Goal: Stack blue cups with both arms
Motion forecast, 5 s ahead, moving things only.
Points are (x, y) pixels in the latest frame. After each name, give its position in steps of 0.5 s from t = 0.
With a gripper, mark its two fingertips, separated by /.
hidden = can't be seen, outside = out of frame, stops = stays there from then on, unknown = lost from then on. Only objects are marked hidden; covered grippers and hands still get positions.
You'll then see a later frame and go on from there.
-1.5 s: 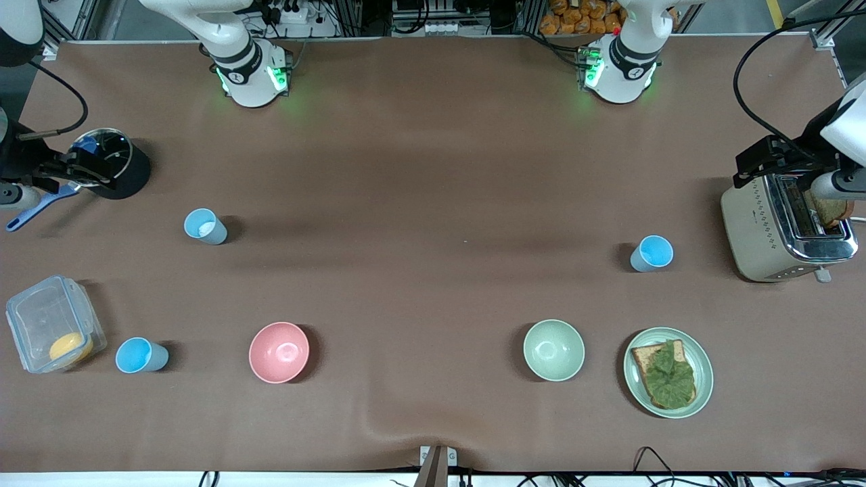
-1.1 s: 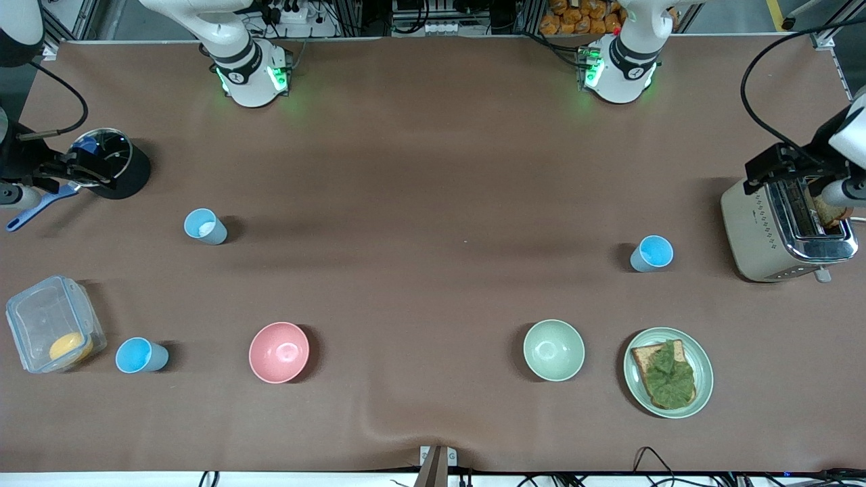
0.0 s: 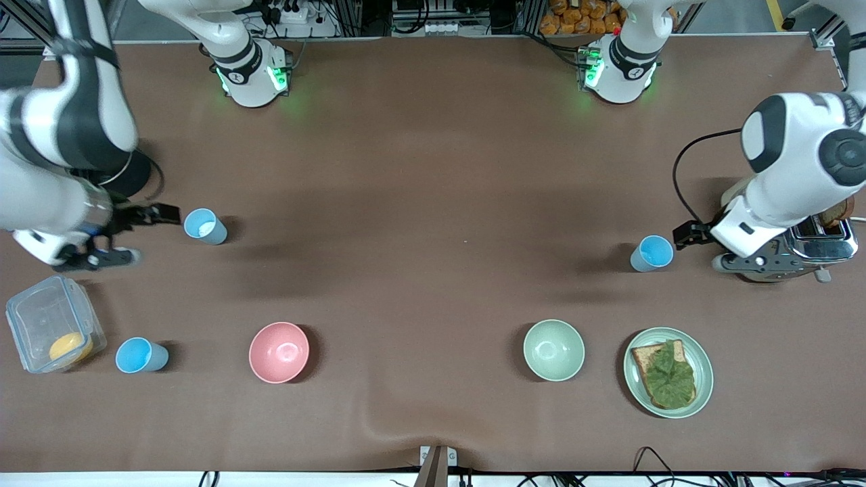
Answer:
pale blue cup: (204, 226) (204, 226) (204, 226) (204, 226) (204, 226) (207, 227) (208, 230) (232, 228) hidden hidden (403, 239)
bright blue cup: (651, 253) (651, 253) (651, 253) (651, 253) (651, 253) (646, 256) (650, 262) (650, 241) (621, 233) (595, 229) (587, 227)
robot's left gripper: (681, 247)/(726, 247) (673, 254)/(714, 253) (657, 257)/(694, 256) (654, 256)/(691, 255) (652, 254)/(682, 253) (660, 258)/(663, 258) (666, 264)/(667, 264) (670, 240)/(671, 240) (633, 232)/(634, 232) (610, 228)/(611, 228) (605, 225)/(606, 225)
robot's right gripper: (133, 226)/(177, 220) (185, 238)/(223, 232) (195, 232)/(231, 226) (196, 226)/(232, 220) (200, 222)/(236, 217) (209, 220)/(224, 217) (214, 222)/(215, 222) (233, 221)/(235, 221) (317, 212)/(319, 212) (399, 224)/(400, 224) (413, 239)/(417, 240)

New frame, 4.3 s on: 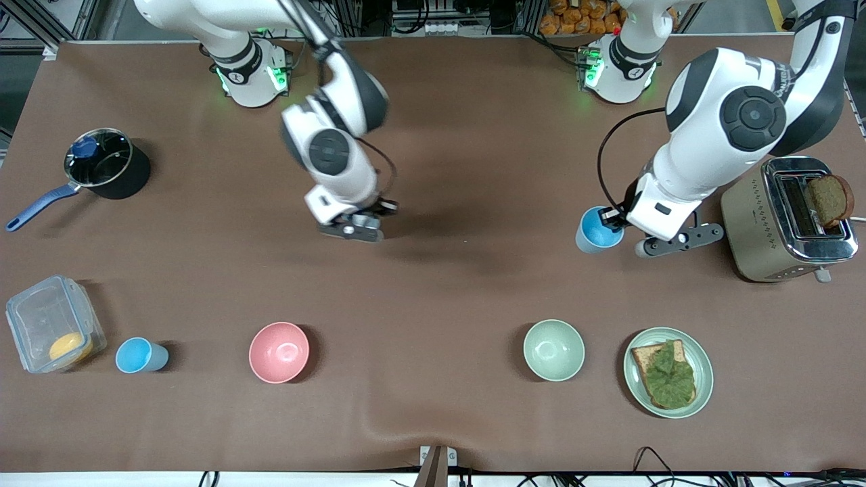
bright blue cup: (598, 230) (591, 228) (575, 226) (519, 225) (463, 224) (421, 224) (401, 228) stops
robot's left gripper: (614, 228)/(616, 228) (609, 228)/(610, 228) (595, 221)/(596, 221) (568, 212)/(569, 211) (491, 211)/(492, 211) (426, 217)/(427, 216) (416, 220)/(417, 220) (414, 224)/(418, 222) (421, 253)/(452, 237) (549, 257)/(597, 241) (639, 220)/(696, 214)
robot's right gripper: (373, 214)/(375, 214) (412, 238)/(413, 238) (410, 237)/(429, 242) (356, 227)/(394, 239) (260, 229)/(303, 238) (145, 206)/(189, 211) (68, 150)/(118, 153) (46, 137)/(100, 141) (45, 145)/(99, 150) stops

